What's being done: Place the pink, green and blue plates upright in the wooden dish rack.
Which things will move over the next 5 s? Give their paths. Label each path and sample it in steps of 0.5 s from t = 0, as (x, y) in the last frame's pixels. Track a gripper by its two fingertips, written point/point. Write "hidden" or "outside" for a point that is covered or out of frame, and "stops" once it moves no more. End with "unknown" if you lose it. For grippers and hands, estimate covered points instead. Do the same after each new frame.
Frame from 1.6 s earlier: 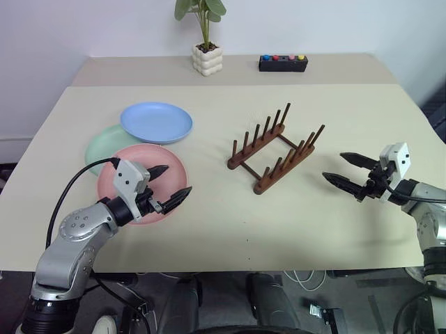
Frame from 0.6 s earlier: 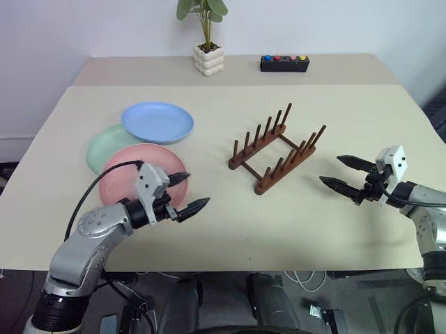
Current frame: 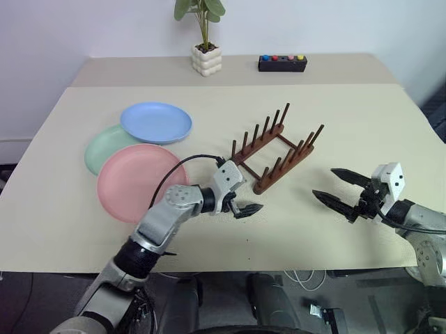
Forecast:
wooden dish rack: (276, 151) (278, 154) (279, 156) (290, 170) (298, 177) (297, 175) (297, 174) (298, 172) (298, 170) (296, 164) (294, 158)
left gripper: (246, 180)/(263, 205) (250, 187)/(261, 202) (254, 193)/(258, 198) (251, 194)/(254, 205) (252, 196)/(255, 208) (249, 187)/(252, 206) (245, 178)/(249, 204) (243, 181)/(247, 201) (257, 195)/(260, 205) (260, 192)/(263, 199) (251, 181)/(258, 191)
right gripper: (330, 169)/(312, 191) (329, 173)/(310, 195) (327, 176)/(308, 199) (348, 187)/(327, 207) (360, 202)/(339, 221) (358, 202)/(337, 220) (355, 202)/(336, 219) (348, 205)/(337, 214) (339, 200)/(333, 205) (332, 195)/(328, 197) (325, 194)/(322, 196)

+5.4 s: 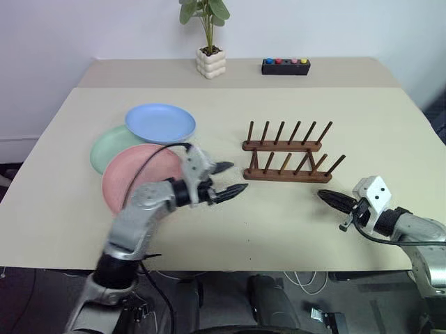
pink plate: (146, 182) (146, 182) (146, 182) (153, 184) (175, 147) (196, 110) (209, 104) (214, 101) (221, 88) (301, 46) (353, 88)
left gripper: (234, 164)/(248, 184) (98, 141)/(132, 152) (97, 173)/(128, 177) (112, 177)/(122, 176) (131, 138)/(140, 136) (150, 99)/(159, 96) (157, 89)/(171, 85) (151, 82)/(175, 77) (135, 70)/(164, 62) (149, 141)/(178, 150) (192, 174)/(214, 195)
right gripper: (320, 190)/(317, 193) (305, 188)/(303, 191) (295, 190)/(293, 193) (295, 192)/(293, 196) (264, 163)/(261, 183) (233, 134)/(229, 170) (220, 131)/(219, 162) (219, 140)/(220, 157) (220, 140)/(223, 146) (285, 86)/(282, 90) (359, 99)/(364, 99)

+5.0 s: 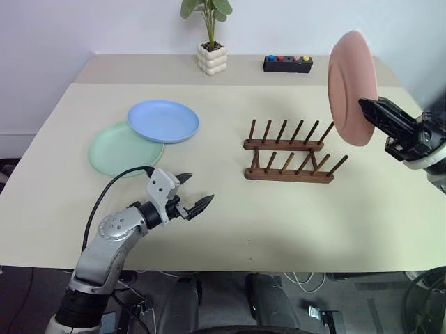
pink plate: (353, 88) (348, 104) (350, 119) (344, 133) stops
green plate: (127, 150) (127, 150) (127, 150) (127, 150) (127, 150) (127, 150) (127, 150) (129, 153) (121, 139) (116, 107) (179, 101)
blue plate: (162, 122) (162, 122) (162, 122) (162, 122) (162, 122) (162, 122) (162, 122) (169, 122) (176, 125) (182, 130) (180, 136)
left gripper: (192, 174)/(214, 195) (196, 176)/(217, 197) (197, 177)/(217, 198) (197, 177)/(218, 198) (184, 160)/(208, 177) (93, 136)/(126, 134) (72, 160)/(102, 159) (83, 161)/(97, 160) (73, 144)/(80, 141) (59, 104)/(66, 101) (126, 87)/(133, 85)
right gripper: (359, 99)/(364, 99) (360, 105)/(365, 106) (364, 114)/(369, 115) (375, 98)/(383, 99) (361, 38)/(326, 77) (252, 131)/(244, 169) (247, 142)/(242, 180) (246, 144)/(242, 182) (245, 145)/(240, 183) (239, 141)/(233, 178) (224, 129)/(221, 165)

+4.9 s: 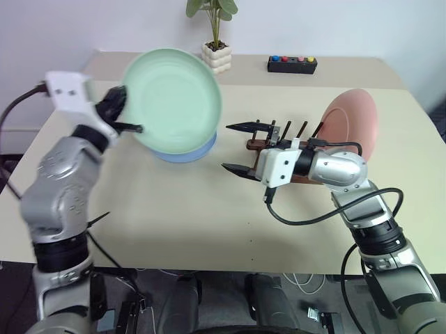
green plate: (172, 101) (206, 99) (213, 104) (222, 89) (260, 43) (293, 74) (305, 98) (304, 118) (305, 127) (307, 129) (309, 131)
left gripper: (118, 88)/(125, 86) (157, 82)/(164, 80) (164, 83)/(171, 81) (139, 75)/(166, 75) (121, 110)/(155, 116) (177, 152)/(203, 169) (199, 169)/(221, 191) (199, 170)/(221, 192) (185, 164)/(209, 181) (151, 147)/(179, 154) (117, 131)/(148, 127)
right gripper: (226, 127)/(222, 164) (215, 138)/(216, 170) (214, 151)/(218, 158) (220, 136)/(221, 143) (250, 85)/(247, 89) (292, 86)/(295, 87) (309, 94)/(314, 94) (309, 99)/(314, 99) (303, 98)/(304, 106) (289, 98)/(280, 123) (276, 97)/(256, 140)

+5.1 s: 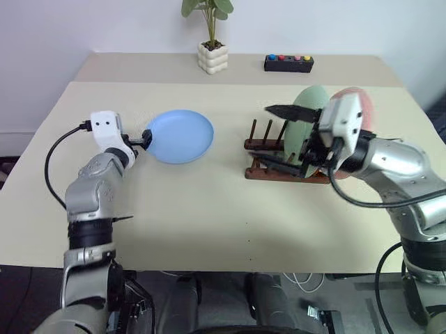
blue plate: (178, 136) (180, 136) (184, 117) (196, 71) (224, 84) (222, 83) (238, 83) (254, 82) (269, 82) (275, 97) (280, 98)
left gripper: (121, 131)/(149, 129) (134, 129)/(151, 128) (144, 109)/(151, 108) (146, 57)/(153, 55) (174, 66)/(181, 64) (172, 65)/(178, 63) (181, 101)/(193, 108) (191, 136)/(207, 153) (198, 164)/(219, 189) stops
right gripper: (265, 109)/(247, 153) (255, 119)/(241, 164) (248, 118)/(236, 161) (229, 110)/(222, 150) (220, 122)/(217, 148) (216, 134)/(218, 141) (235, 116)/(239, 121) (255, 99)/(259, 101) (272, 81)/(278, 81) (279, 88)/(284, 88) (278, 86)/(283, 86)

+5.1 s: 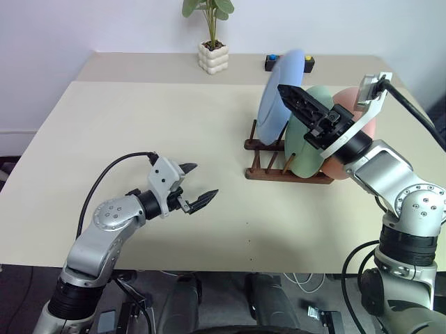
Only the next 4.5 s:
blue plate: (281, 97) (265, 125) (251, 144) (234, 132) (209, 126) (203, 137) (204, 139) (204, 139) (206, 141) (203, 88)
left gripper: (197, 164)/(219, 189) (197, 165)/(219, 190) (197, 165)/(219, 190) (199, 162)/(220, 187) (193, 154)/(216, 176) (176, 136)/(197, 159) (163, 125)/(184, 138) (164, 129)/(183, 133) (171, 132)/(181, 132) (157, 75)/(163, 73)
right gripper: (277, 86)/(282, 86) (277, 87)/(282, 87) (272, 104)/(271, 104) (271, 122)/(257, 125) (271, 124)/(252, 133) (266, 123)/(246, 140) (267, 123)/(247, 141) (272, 124)/(251, 147) (273, 127)/(254, 160) (265, 112)/(247, 152)

